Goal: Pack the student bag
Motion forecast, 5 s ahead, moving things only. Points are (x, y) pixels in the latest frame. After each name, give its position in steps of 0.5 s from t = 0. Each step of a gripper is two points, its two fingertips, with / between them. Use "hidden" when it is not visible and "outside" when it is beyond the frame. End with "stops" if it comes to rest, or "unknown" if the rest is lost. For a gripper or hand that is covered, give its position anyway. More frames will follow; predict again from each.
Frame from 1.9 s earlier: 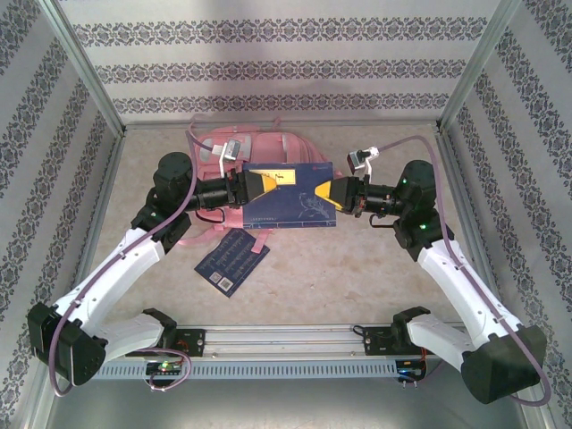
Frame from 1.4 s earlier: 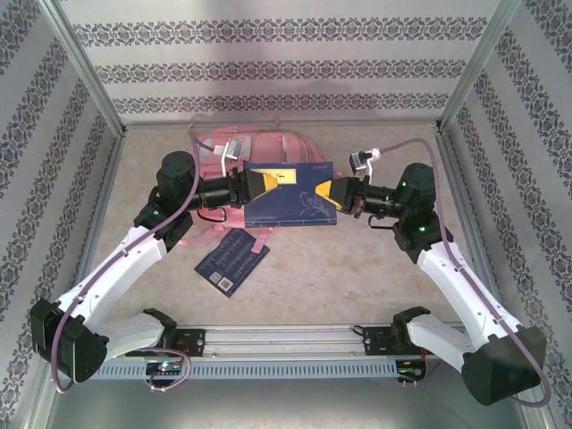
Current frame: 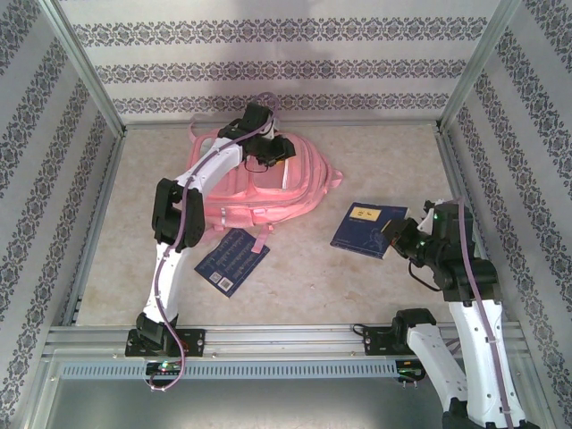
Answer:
pink backpack: (261, 179) (267, 177) (272, 172) (275, 166) (277, 164) (279, 162) (278, 161) (279, 167) (285, 178) stops
navy book with yellow label: (369, 230) (371, 233) (379, 210) (365, 178) (331, 171) (303, 165) (302, 165) (300, 166) hidden hidden hidden
robot's left gripper: (286, 158)/(293, 155) (297, 158)/(297, 158) (288, 130)/(288, 130) (283, 120)/(283, 120) (284, 110)/(284, 110) (286, 106)/(286, 106) (280, 104)/(280, 104) (288, 118)/(288, 118) (287, 129)/(297, 117) (208, 219)/(222, 205) (204, 245)/(221, 235)
robot's right gripper: (385, 229)/(387, 231) (384, 233)/(386, 235) (395, 208)/(397, 210) (381, 168)/(383, 169) (348, 165)/(349, 167) (287, 154)/(298, 162) (316, 139)/(331, 147) (351, 167)/(368, 174) (329, 209)/(347, 212) (275, 245)/(292, 241) (283, 253)/(300, 250)

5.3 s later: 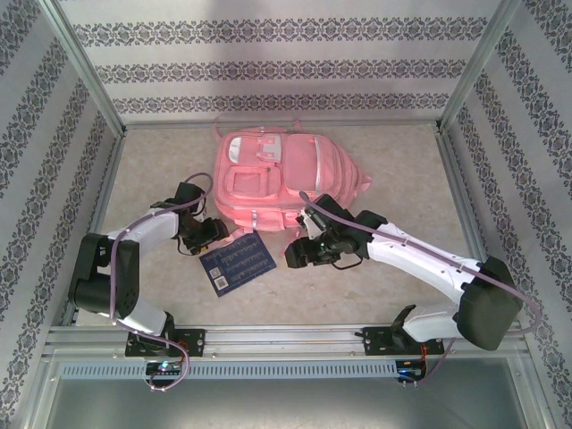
navy book with barcodes: (238, 263) (250, 271) (269, 279) (272, 279) (277, 281) stops
robot's left gripper: (208, 246)/(225, 238) (224, 264)/(240, 256) (244, 275)/(260, 268) (250, 276)/(265, 270) (256, 281)/(270, 276) (259, 280)/(273, 275) (259, 279)/(272, 274) (261, 280)/(273, 275) (264, 280)/(273, 276) (269, 281)/(271, 280) (274, 277)/(275, 276)
robot's right gripper: (289, 262)/(307, 260) (288, 263)/(306, 262) (301, 273)/(319, 279) (295, 273)/(310, 281) (285, 258)/(299, 267) (293, 265)/(307, 272) (294, 275)/(306, 280) (293, 274)/(304, 280) (290, 272)/(299, 278) (286, 269)/(296, 277) (293, 267)/(305, 275)

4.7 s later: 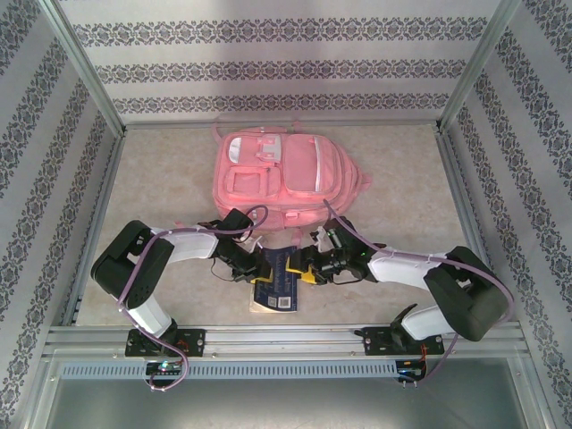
navy book with barcodes: (275, 280) (280, 276) (282, 271) (286, 246) (291, 222) (299, 200) (318, 191) (321, 193) (319, 198) (323, 196) (321, 171)
robot's left gripper: (270, 281)/(272, 281) (276, 275)/(277, 274) (275, 272)/(278, 270) (253, 268)/(268, 263) (263, 214)/(280, 210) (284, 187)/(288, 188) (293, 183)/(292, 184) (293, 180)/(297, 182) (302, 184)/(303, 186) (304, 189)/(304, 189) (305, 167)/(305, 166)
robot's right gripper: (286, 268)/(297, 276) (294, 270)/(307, 278) (288, 264)/(291, 267) (297, 262)/(299, 263) (295, 211)/(296, 211) (308, 193)/(309, 193) (332, 180)/(333, 180) (336, 184)/(337, 184) (331, 192)/(332, 192) (335, 189)/(336, 188) (346, 175)/(356, 179)

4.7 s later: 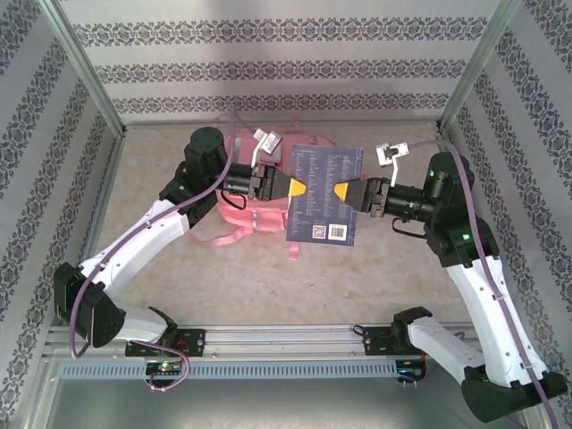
navy book with barcodes: (324, 195) (319, 155) (319, 133) (329, 139) (346, 155) (374, 184) (385, 200) (379, 206) (376, 206) (374, 209) (382, 205)
robot's left gripper: (304, 188)/(304, 188) (296, 150)/(297, 149) (299, 138)/(299, 137) (305, 142)/(304, 141) (309, 143)/(320, 133) (314, 169)/(328, 165) (314, 167)/(325, 163) (319, 166)/(327, 163) (318, 165)/(327, 162) (322, 167)/(325, 166) (319, 161)/(319, 161)
robot's right gripper: (336, 188)/(339, 187) (357, 166)/(368, 178) (336, 151)/(343, 168) (335, 144)/(335, 145) (374, 164)/(376, 166) (391, 193)/(393, 195) (391, 203)/(393, 205) (384, 211)/(386, 213) (383, 208)/(385, 210) (380, 210)/(382, 211) (389, 205)/(392, 207)

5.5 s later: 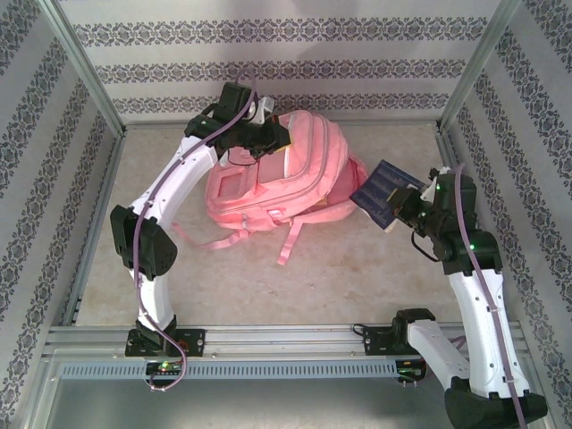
pink backpack: (282, 175) (273, 187) (266, 195) (270, 195) (273, 194) (274, 195) (276, 202) stops
navy book with barcodes: (387, 195) (361, 205) (329, 212) (304, 198) hidden hidden hidden hidden hidden hidden hidden
yellow book: (303, 189) (295, 205) (289, 216) (292, 218) (295, 217) (297, 215) hidden hidden hidden hidden hidden
robot's left gripper: (290, 142)/(290, 142) (275, 159)/(275, 158) (276, 160)/(276, 160) (283, 161)/(283, 161) (283, 160)/(283, 160) (278, 158)/(278, 158) (300, 170)/(300, 170) (309, 173)/(309, 172) stops
robot's right gripper: (394, 197)/(396, 199) (365, 213)/(367, 215) (337, 211)/(338, 212) (309, 197)/(310, 199) (287, 185)/(298, 194) (331, 183)/(345, 191) (331, 219)/(344, 219) (295, 259)/(310, 256) (296, 256)/(311, 256) (299, 257)/(311, 256) (300, 250)/(301, 250)

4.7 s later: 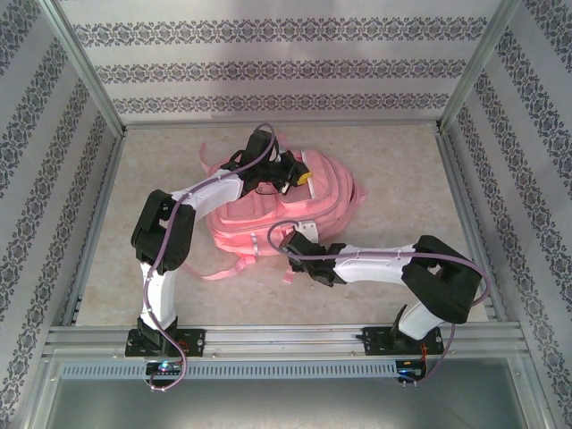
robot's left gripper: (309, 174)/(309, 174) (301, 175)/(304, 170) (246, 188)/(257, 174) (231, 243)/(244, 225) (230, 244)/(243, 226) (230, 246)/(244, 229) (230, 247)/(244, 229) (222, 254)/(237, 236) (225, 261)/(236, 245) (219, 241)/(229, 230) (212, 234)/(224, 222)
robot's right gripper: (296, 253)/(306, 251) (304, 246)/(305, 246) (294, 247)/(294, 247) (305, 241)/(315, 242) (302, 247)/(319, 243) (298, 253)/(316, 247) (288, 253)/(304, 247) (301, 244)/(302, 244) (302, 248)/(303, 248) (299, 249)/(300, 249) (306, 246)/(306, 246)

